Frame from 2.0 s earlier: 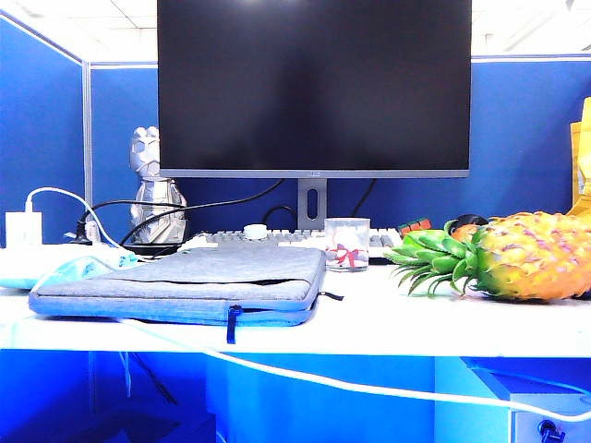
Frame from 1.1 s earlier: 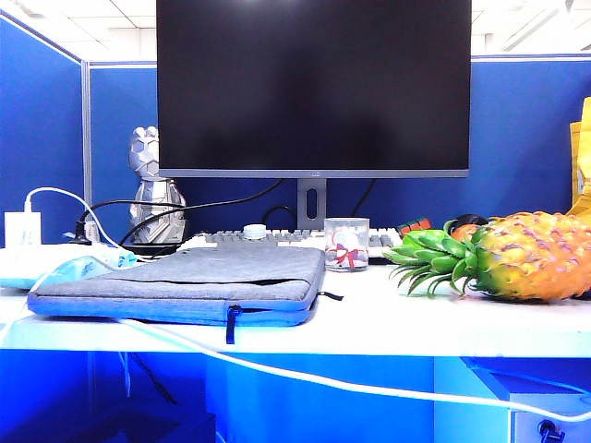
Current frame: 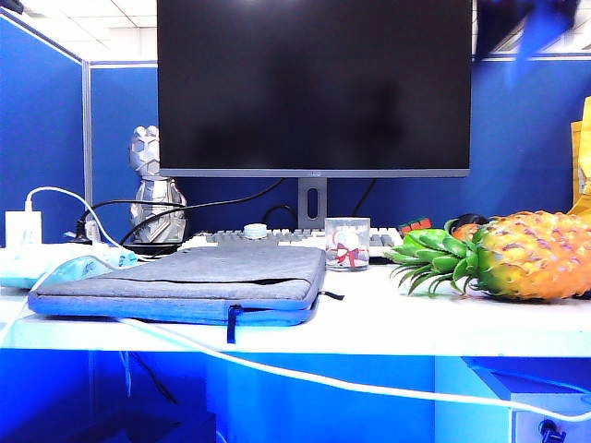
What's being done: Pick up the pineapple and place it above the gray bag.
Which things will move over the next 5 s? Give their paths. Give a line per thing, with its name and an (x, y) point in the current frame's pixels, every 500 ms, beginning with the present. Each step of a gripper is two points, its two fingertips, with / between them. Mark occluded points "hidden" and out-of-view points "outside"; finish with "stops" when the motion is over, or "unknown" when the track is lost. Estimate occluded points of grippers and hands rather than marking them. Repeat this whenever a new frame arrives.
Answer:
yellow pineapple with green leaves: (506, 257) (506, 257) (507, 257) (511, 257) (531, 259) (498, 198) (348, 111) (232, 116) (221, 173) (219, 198) (219, 198)
robot's left gripper: outside/(38, 27) outside/(38, 27) outside/(42, 43) outside/(45, 54) outside/(46, 58) outside/(44, 60) outside/(44, 61) outside/(40, 56) outside/(40, 56) outside/(40, 68) outside/(40, 70)
robot's right gripper: (470, 74)/(507, 75) (477, 147)/(491, 145) (452, 220)/(458, 208) (451, 271)/(454, 253) (470, 294)/(468, 284) (438, 238)/(443, 231) (302, 76)/(311, 79) (198, 54)/(206, 60) (192, 115)/(200, 120) (196, 139)/(203, 144) (197, 140)/(205, 145)

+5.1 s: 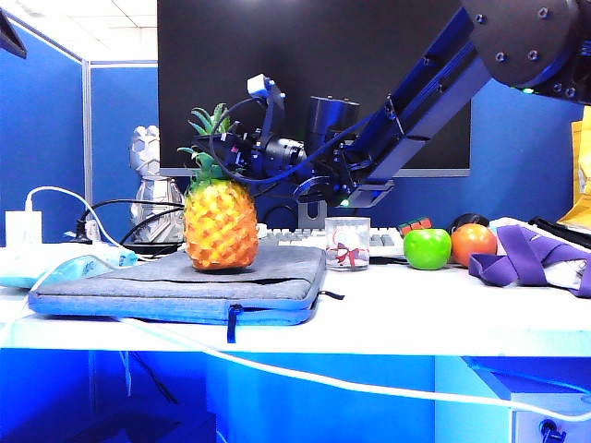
robot's left gripper: outside/(40, 69) outside/(40, 69) outside/(40, 69) outside/(41, 69) outside/(43, 67) outside/(46, 60) outside/(50, 56) outside/(53, 52) outside/(54, 47) outside outside
robot's right gripper: (197, 139)/(205, 144) (202, 141)/(211, 146) (191, 137)/(222, 154) (185, 133)/(210, 157) (195, 145)/(215, 174) (212, 143)/(230, 174) (214, 138)/(232, 168) (236, 127)/(249, 164) (258, 115)/(274, 150) (315, 13)/(334, 55) outside

